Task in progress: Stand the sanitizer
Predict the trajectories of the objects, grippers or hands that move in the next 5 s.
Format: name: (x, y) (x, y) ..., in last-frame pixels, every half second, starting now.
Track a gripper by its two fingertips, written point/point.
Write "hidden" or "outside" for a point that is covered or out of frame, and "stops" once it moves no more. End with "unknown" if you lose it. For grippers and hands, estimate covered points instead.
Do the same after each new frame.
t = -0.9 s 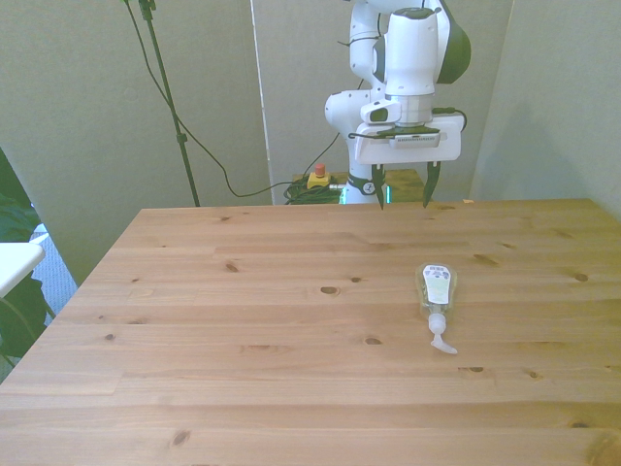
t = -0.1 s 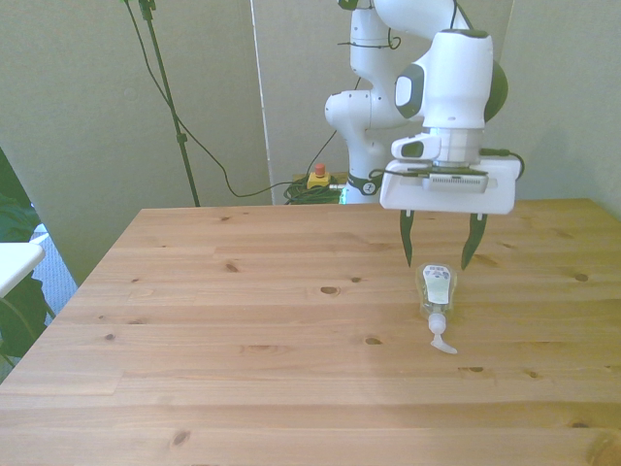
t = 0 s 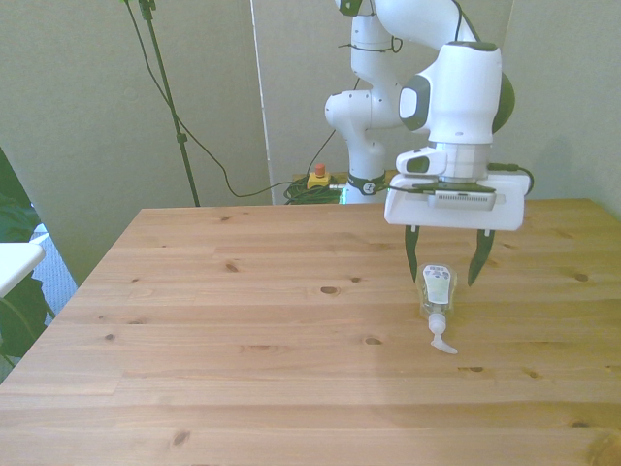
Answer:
clear sanitizer pump bottle: (437, 302) (437, 302) (437, 302) (437, 302) (437, 302) (434, 302) (433, 303) (444, 312) (424, 331) (426, 335) (430, 334)
white gripper with black fingers: (414, 282)/(470, 286) (419, 329)/(476, 336) (411, 338)/(468, 346) (406, 338)/(461, 346) (409, 340)/(449, 346) (415, 342)/(437, 345) (420, 343)/(435, 346) (420, 323)/(440, 325) (403, 308)/(423, 313) (409, 304)/(429, 310) (417, 304)/(447, 314)

